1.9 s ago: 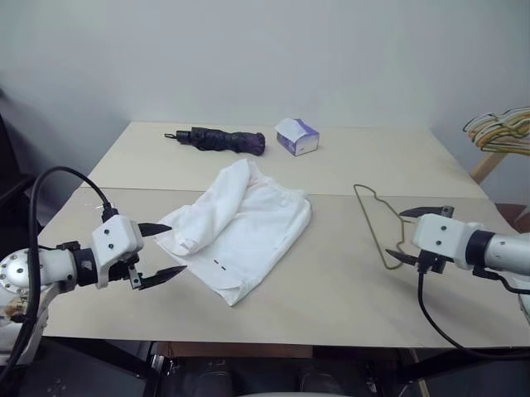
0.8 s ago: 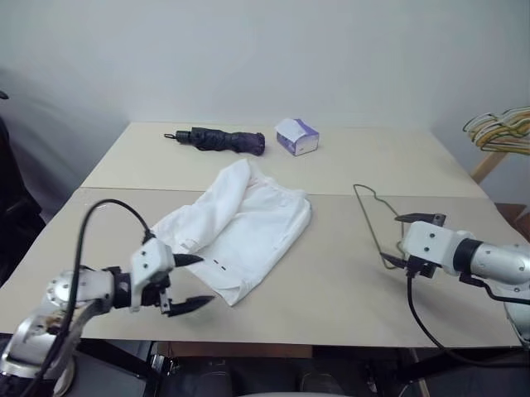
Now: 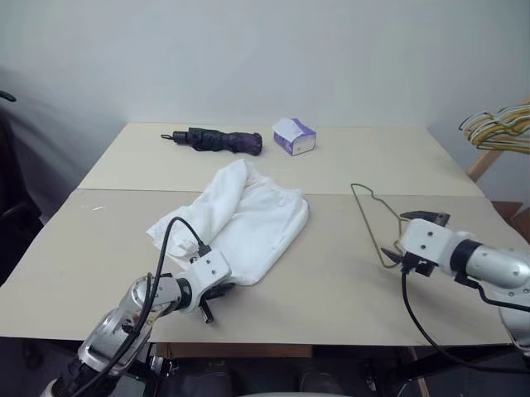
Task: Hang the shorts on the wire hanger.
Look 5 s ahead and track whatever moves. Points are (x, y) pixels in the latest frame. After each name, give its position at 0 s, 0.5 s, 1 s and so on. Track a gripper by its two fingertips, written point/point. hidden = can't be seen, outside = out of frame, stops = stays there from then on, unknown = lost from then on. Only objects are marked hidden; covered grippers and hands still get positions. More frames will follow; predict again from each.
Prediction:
white shorts: (234, 226) (228, 222) (225, 224) (222, 227) (253, 226) (265, 244) (265, 95) (257, 165) (252, 229) (249, 246) (248, 250)
left gripper: (234, 281)/(236, 285) (206, 264)/(210, 268) (191, 262)/(195, 266) (177, 260)/(180, 264) (189, 250)/(191, 254) (193, 243)/(195, 247) (158, 75)/(160, 79) (173, 150)/(175, 155) (178, 291)/(177, 298) (179, 301)/(174, 326) (207, 258)/(208, 294)
right gripper: (400, 215)/(380, 248) (329, 213)/(324, 246) (315, 214)/(311, 234) (300, 214)/(299, 222) (329, 228)/(329, 231) (344, 247)/(344, 251) (379, 62)/(378, 66) (344, 170)/(344, 174) (329, 250)/(330, 257) (342, 257)/(346, 281) (358, 235)/(349, 258)

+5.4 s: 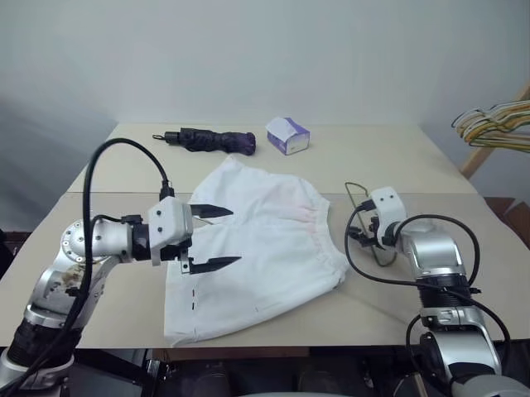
green wire hanger: (384, 222) (383, 200) (381, 174) (330, 130) (292, 125) (279, 134) (270, 137) (270, 120) (274, 124) (276, 131) (310, 168)
left gripper: (234, 213)/(242, 257) (239, 196)/(253, 232) (241, 169)/(266, 194) (260, 129)/(274, 132) (269, 122)/(272, 124) (265, 131)/(267, 133) (256, 134)/(259, 137) (243, 123)/(245, 126) (246, 126)/(248, 129) (250, 130)/(252, 133) (247, 159)/(253, 171)
right gripper: (372, 212)/(349, 231) (372, 211)/(358, 218) (372, 192)/(367, 196) (335, 178)/(332, 181) (307, 179)/(303, 182) (311, 183)/(299, 200) (326, 195)/(309, 227) (317, 222)/(317, 244) (303, 217)/(303, 233) (301, 218)/(301, 224) (329, 241)/(328, 244)

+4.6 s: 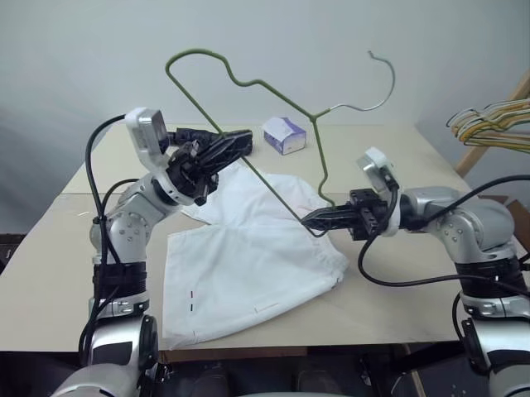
white shorts: (248, 250) (248, 250) (248, 250) (249, 250) (250, 249) (251, 247) (260, 243) (260, 238) (250, 251) (244, 257) (239, 258)
green wire hanger: (277, 132) (318, 177) (359, 221) (383, 244) (369, 232) (356, 221) (344, 202) (324, 183) (296, 195) (280, 207) (273, 210)
left gripper: (250, 131)/(253, 134) (247, 166)/(253, 180) (243, 202)/(253, 226) (242, 226)/(255, 256) (244, 230)/(256, 260) (246, 233)/(258, 264) (245, 236)/(258, 267) (248, 221)/(260, 255) (220, 161)/(230, 197) (225, 170)/(231, 200) (240, 191)/(244, 210)
right gripper: (301, 219)/(301, 222) (335, 246)/(335, 250) (370, 273)/(369, 277) (391, 285)/(391, 289) (382, 273)/(381, 277) (373, 261)/(372, 265) (362, 241)/(362, 244) (346, 226)/(346, 229) (331, 223)/(331, 226) (323, 224)/(323, 228) (319, 225)/(319, 228)

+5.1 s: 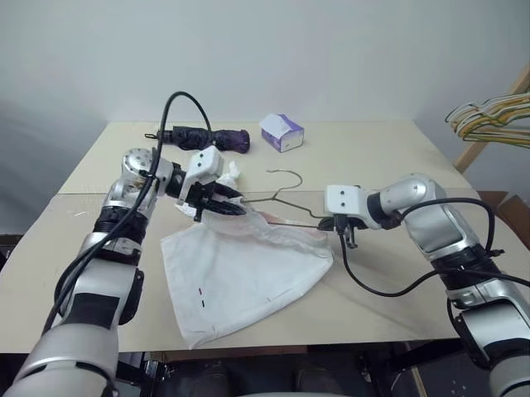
white shorts: (238, 258) (238, 258) (234, 254) (229, 251) (231, 251) (251, 251) (258, 249) (269, 224) (267, 231) (268, 234) (269, 237)
green wire hanger: (272, 210) (270, 204) (257, 184) (259, 173) (259, 174) (254, 186) (253, 194) (255, 179) (255, 178) (257, 182) (257, 187)
left gripper: (243, 195)/(247, 213) (245, 202)/(247, 205) (231, 189)/(233, 191) (231, 177)/(233, 179) (230, 179)/(232, 182) (225, 192)/(227, 195) (224, 198)/(225, 201) (226, 184)/(228, 187) (227, 183)/(229, 185) (229, 185)/(230, 188) (230, 188)/(232, 191)
right gripper: (318, 225)/(318, 228) (316, 221)/(316, 224) (353, 168)/(335, 198) (315, 227)/(298, 241) (308, 237)/(306, 240) (330, 219)/(329, 222) (337, 204)/(336, 208) (321, 162)/(320, 165) (304, 178)/(302, 184) (305, 181)/(300, 192) (305, 189)/(300, 199)

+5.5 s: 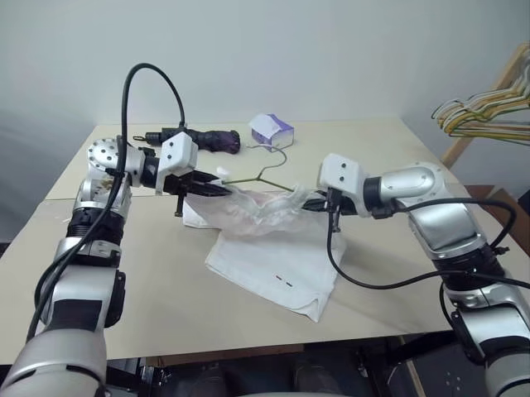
white shorts: (270, 241) (271, 237) (302, 229) (389, 222) (461, 212) (488, 207) (485, 211) (484, 213) (484, 215) (484, 218) (487, 225)
green wire hanger: (258, 191) (266, 184) (344, 167) (484, 175) hidden hidden hidden hidden hidden hidden hidden
left gripper: (231, 191)/(233, 194) (227, 144)/(237, 187) (220, 137)/(253, 170) (258, 131)/(274, 169) (262, 136)/(279, 175) (265, 139)/(281, 178) (270, 136)/(283, 176) (267, 127)/(281, 169) (266, 125)/(280, 167) (259, 129)/(275, 168) (243, 141)/(262, 174)
right gripper: (305, 196)/(301, 206) (308, 201)/(307, 204) (363, 202)/(361, 205) (469, 202)/(467, 205) (520, 179)/(518, 182) outside outside outside outside outside (440, 142)/(402, 159)

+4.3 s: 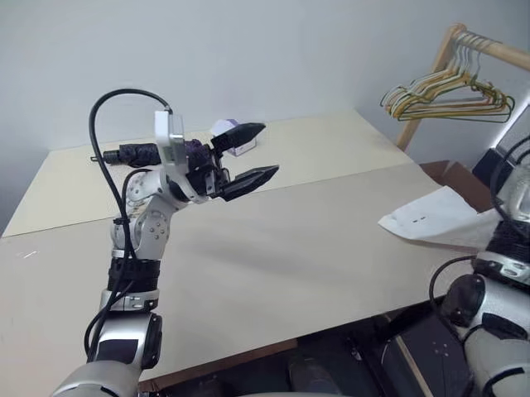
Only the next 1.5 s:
white shorts: (483, 216) (486, 222) (506, 235) (523, 263)
left gripper: (266, 125)/(280, 166) (250, 136)/(267, 172) (224, 166)/(245, 195) (207, 193)/(231, 217)
right gripper: outside (440, 142)/(402, 159) (393, 163)/(357, 186) (350, 187)/(326, 215)

